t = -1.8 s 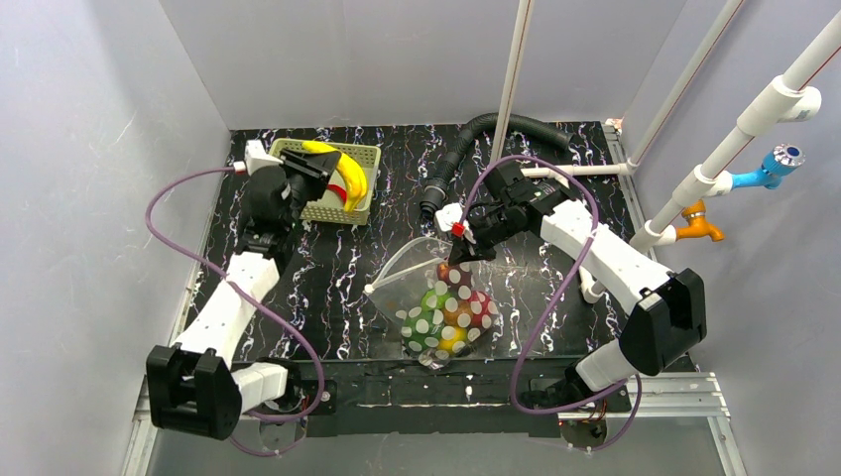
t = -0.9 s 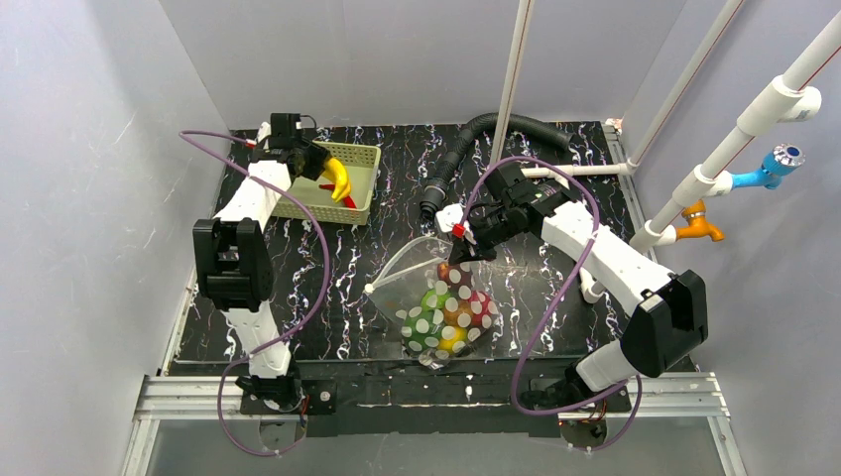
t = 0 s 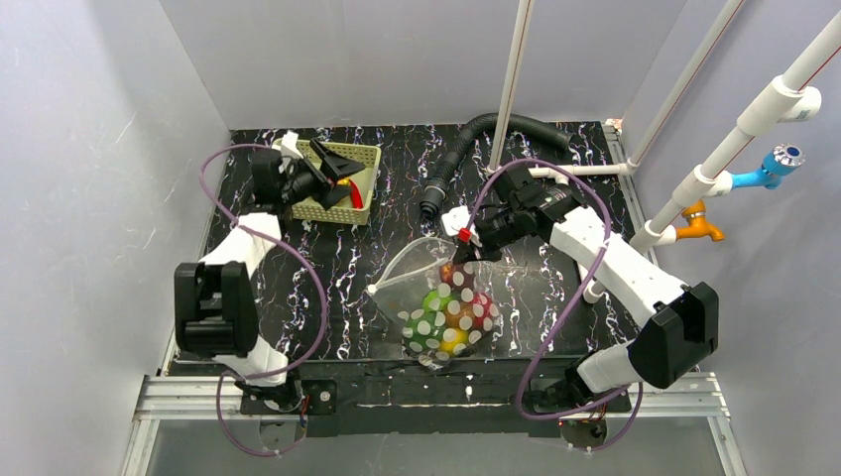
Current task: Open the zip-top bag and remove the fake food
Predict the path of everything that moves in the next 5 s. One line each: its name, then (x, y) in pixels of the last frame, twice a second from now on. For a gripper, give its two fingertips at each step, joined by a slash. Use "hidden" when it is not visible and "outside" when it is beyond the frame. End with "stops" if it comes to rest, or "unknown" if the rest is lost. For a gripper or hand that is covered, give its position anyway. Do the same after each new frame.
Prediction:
polka-dot zip-top bag: (434, 301) (429, 290) (427, 288) (427, 288) (432, 280) (437, 275) (441, 274) stops
dark red apple: (456, 277) (452, 265) (451, 264) (450, 264) (438, 253) (430, 249) (427, 251) (424, 253) (423, 257) (421, 260) (417, 263)
round green fruit: (435, 301) (430, 292) (428, 291) (428, 291) (434, 279) (438, 270) (441, 268) stops
robot's left gripper: (352, 188)/(363, 165) (400, 228)/(407, 225) (386, 245)/(407, 246) (394, 253)/(411, 255) (405, 264)/(409, 264) (409, 264)/(409, 264) (436, 267)/(437, 267) (423, 273)/(440, 265) (374, 279)/(398, 269) (375, 276)/(396, 284) (358, 281)/(384, 293)
robot's right gripper: (453, 261)/(453, 261) (451, 237)/(451, 237) (466, 287)/(459, 254) (495, 328)/(489, 293) (491, 300)/(491, 295) (490, 254)/(490, 254) (473, 221)/(479, 200) (466, 275)/(462, 236) (436, 288)/(440, 254) (403, 266)/(423, 238) (395, 270)/(415, 243)

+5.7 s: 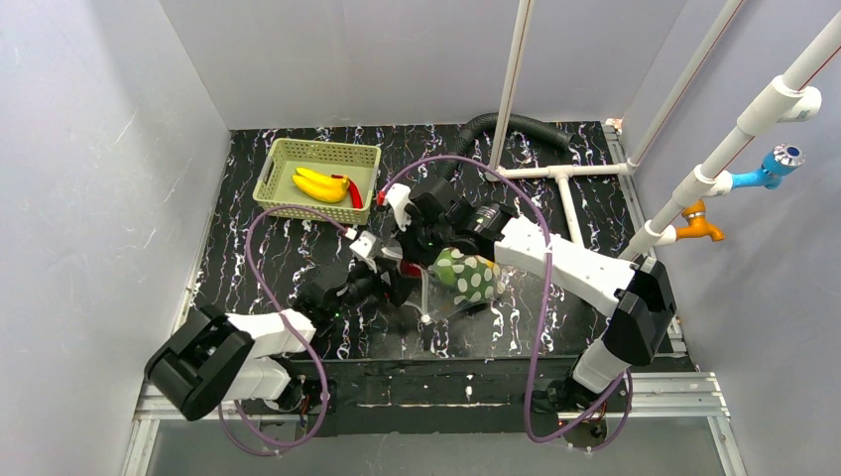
dark red apple: (411, 267) (412, 270) (413, 272) hidden hidden hidden (409, 275) (399, 272) (378, 246) (365, 215) (337, 192)
round green fruit: (447, 266) (449, 265) (453, 262) (457, 258) (454, 257) (445, 271) (437, 282) (435, 281) stops
robot's left gripper: (397, 262)/(419, 277) (396, 255)/(425, 268) (407, 253)/(434, 264) (420, 255)/(431, 259) (407, 255)/(422, 262) (397, 274)/(411, 282) (395, 283)/(409, 289) (381, 281)/(395, 288) (371, 253)/(384, 255) (352, 225)/(364, 220) (319, 207)/(329, 196)
robot's right gripper: (405, 258)/(405, 258) (406, 257)/(406, 257) (413, 252)/(413, 252) (408, 257)/(408, 257) (406, 255)/(406, 255) (414, 256)/(414, 256) (423, 256)/(423, 256) (430, 248)/(430, 248) stops

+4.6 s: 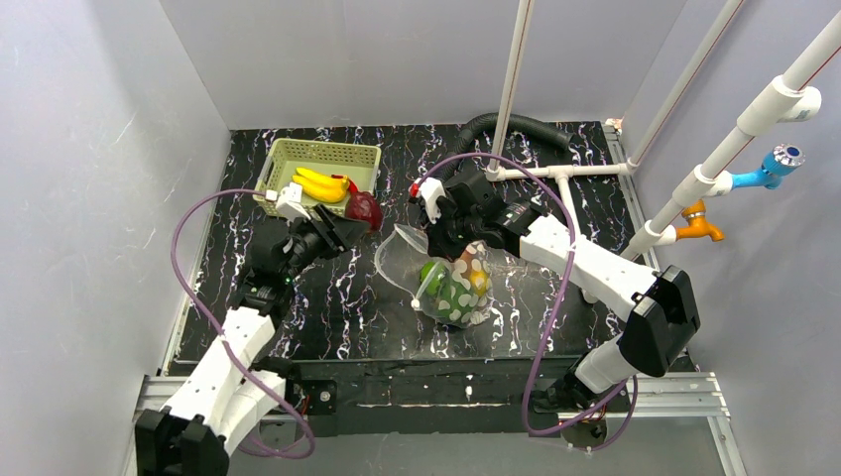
polka-dot zip-top bag: (436, 276) (436, 276) (436, 276) (436, 276) (437, 278) (442, 281) (447, 286) (451, 290) stops
dark red apple: (363, 210) (333, 189) (314, 178) (315, 185) (316, 191) (312, 196) stops
round green fruit: (434, 276) (434, 276) (434, 276) (434, 276) (435, 278) (440, 282) (445, 287) (448, 291) stops
robot's left gripper: (356, 228)/(367, 223) (323, 211)/(333, 201) (311, 190)/(321, 177) (311, 197)/(321, 183) (308, 198)/(328, 173) (313, 215)/(333, 194) (349, 250)/(364, 242) (380, 289)/(397, 293) (404, 315)/(424, 329) (409, 310)/(432, 327) (406, 300)/(430, 314)
robot's right gripper: (430, 251)/(430, 251) (429, 251)/(429, 251) (428, 252)/(428, 252) (428, 252)/(428, 252) (429, 256)/(429, 256) (439, 261)/(439, 261) (446, 265)/(446, 265) (450, 271)/(450, 271) stops

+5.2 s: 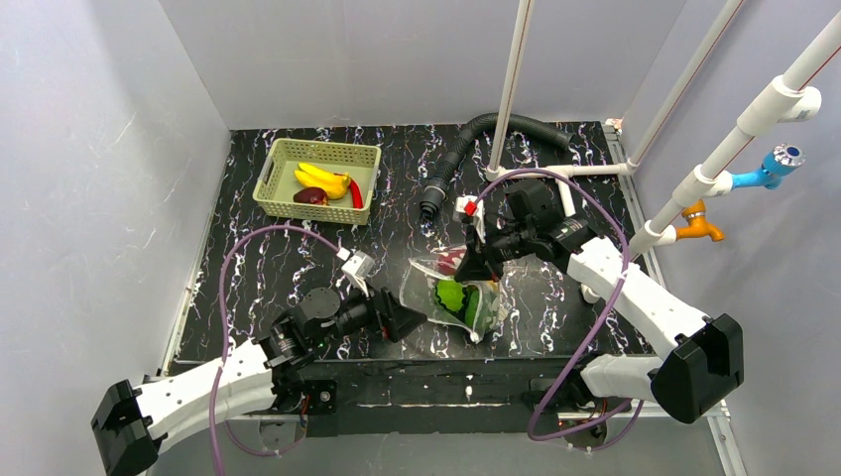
polka-dot zip-top bag: (456, 292) (456, 292) (457, 292) (457, 292) (461, 292) (468, 293) (474, 292) (477, 290) stops
round green fruit: (451, 295) (451, 295) (451, 295) (451, 295) (453, 292) (458, 287) (464, 283) (471, 280) stops
robot's left gripper: (403, 302)/(427, 315) (404, 294)/(429, 310) (406, 296)/(432, 309) (385, 274)/(416, 283) (421, 289)/(442, 296) (429, 287)/(459, 296) (445, 281)/(473, 291) (447, 279)/(473, 291) (450, 279)/(473, 296) (453, 281)/(475, 297) (459, 280)/(482, 294)
robot's right gripper: (454, 276)/(454, 276) (454, 276)/(454, 276) (455, 275)/(455, 275) (455, 275)/(455, 275) (455, 274)/(455, 274) (455, 273)/(455, 273) (456, 267)/(456, 267) (472, 271)/(480, 241) (492, 265)/(503, 254) stops

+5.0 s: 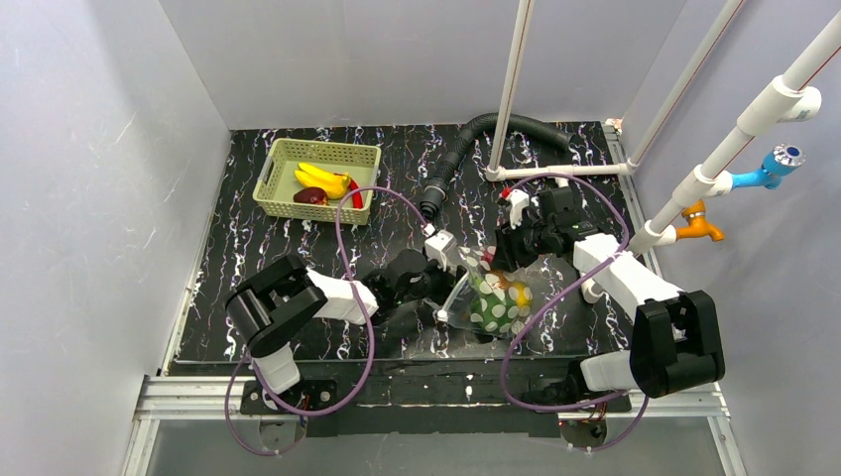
round green fruit: (473, 279) (471, 276) (470, 273) (466, 272) (447, 271) (449, 273) (452, 275) (450, 278) (440, 275) (430, 273) (417, 270)
robot's left gripper: (458, 280)/(480, 295) (461, 278)/(485, 291) (466, 276)/(489, 289) (457, 275)/(481, 288) (437, 279)/(463, 286) (439, 277)/(464, 279) (443, 278)/(466, 279) (435, 279)/(456, 277) (427, 274)/(442, 267) (417, 272)/(433, 269) (403, 267)/(419, 265)
robot's right gripper: (491, 265)/(502, 258) (488, 269)/(499, 261) (488, 269)/(499, 260) (486, 272)/(502, 260) (492, 272)/(509, 253) (490, 300)/(494, 270) (480, 298)/(482, 287) (487, 288)/(487, 288) (495, 280)/(495, 280) (503, 273)/(503, 273) (505, 272)/(505, 272)

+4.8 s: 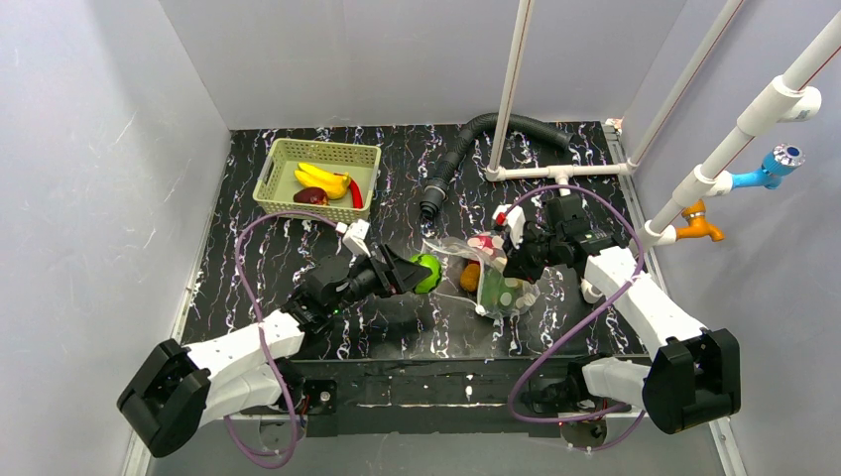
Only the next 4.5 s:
round green fruit: (423, 274) (409, 266) (392, 245) (361, 214) (354, 205) (350, 198) (346, 195) stops
robot's left gripper: (413, 272)/(430, 269) (398, 266)/(415, 263) (380, 246)/(397, 239) (346, 217)/(366, 204) (331, 191)/(354, 174) (330, 196)/(353, 179) (329, 197)/(357, 177) (319, 191)/(346, 170) (321, 219)/(340, 197) (356, 251)/(377, 240)

